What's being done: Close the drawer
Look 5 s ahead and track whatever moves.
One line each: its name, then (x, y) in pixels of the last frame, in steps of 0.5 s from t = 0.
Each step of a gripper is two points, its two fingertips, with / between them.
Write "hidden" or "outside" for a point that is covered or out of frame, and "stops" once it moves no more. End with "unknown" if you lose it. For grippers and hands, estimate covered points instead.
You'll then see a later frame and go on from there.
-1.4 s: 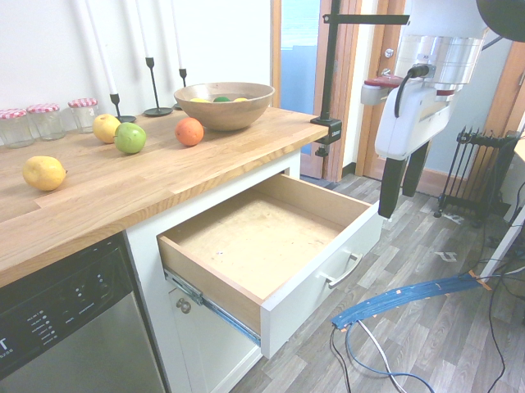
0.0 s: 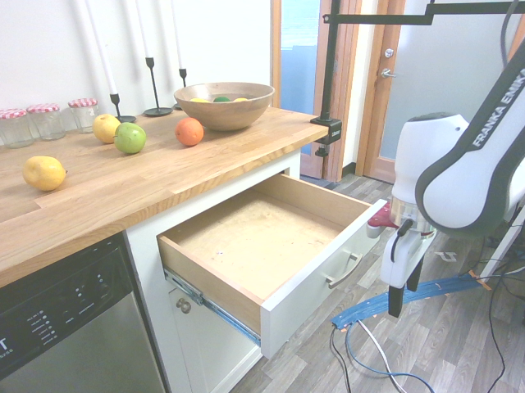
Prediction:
white-fronted wooden drawer: (272, 254) (272, 254) (272, 254) (272, 254) (271, 254) (267, 251) (253, 242) (240, 234) (229, 228) (223, 224) (223, 224)
robot gripper: (394, 315)/(412, 290) (380, 315)/(396, 292) (372, 313)/(386, 294) (372, 307)/(381, 296) (366, 298)/(370, 296) (343, 289)/(347, 287) (316, 275)/(320, 273) (287, 262)/(291, 260) (263, 249)/(266, 248) (250, 243)/(254, 242) (257, 243)/(260, 241)

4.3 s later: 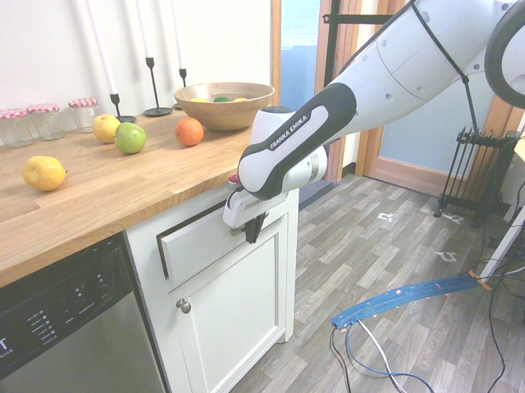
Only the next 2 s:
robot gripper: (250, 242)/(253, 242) (251, 244)/(254, 243) (274, 238)/(278, 236) (304, 229)/(308, 228) (362, 231)/(367, 228)

